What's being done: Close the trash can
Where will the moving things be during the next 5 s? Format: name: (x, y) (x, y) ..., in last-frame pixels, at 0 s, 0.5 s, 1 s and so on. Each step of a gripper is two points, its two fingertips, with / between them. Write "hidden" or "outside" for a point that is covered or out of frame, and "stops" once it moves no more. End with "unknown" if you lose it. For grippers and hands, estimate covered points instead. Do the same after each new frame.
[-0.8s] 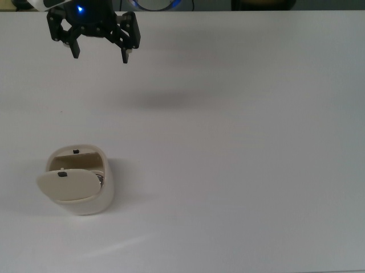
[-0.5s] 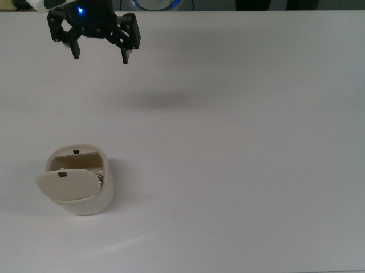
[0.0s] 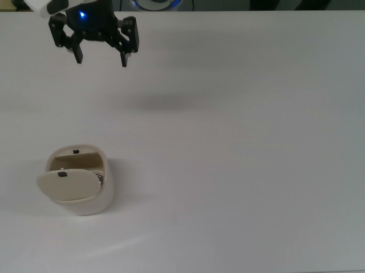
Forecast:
beige trash can lid: (70, 185) (70, 185) (70, 185) (70, 185) (70, 185) (70, 181) (72, 174) (74, 172) stops
gripper: (81, 60)/(123, 64) (103, 115)/(126, 116) (91, 153)/(110, 154) (65, 169)/(69, 169) (44, 177)/(45, 177) (50, 180)/(50, 180) (59, 163)/(59, 163) (67, 157)/(67, 157) (72, 158)/(73, 158) (73, 158)/(73, 158) (75, 161)/(76, 161)

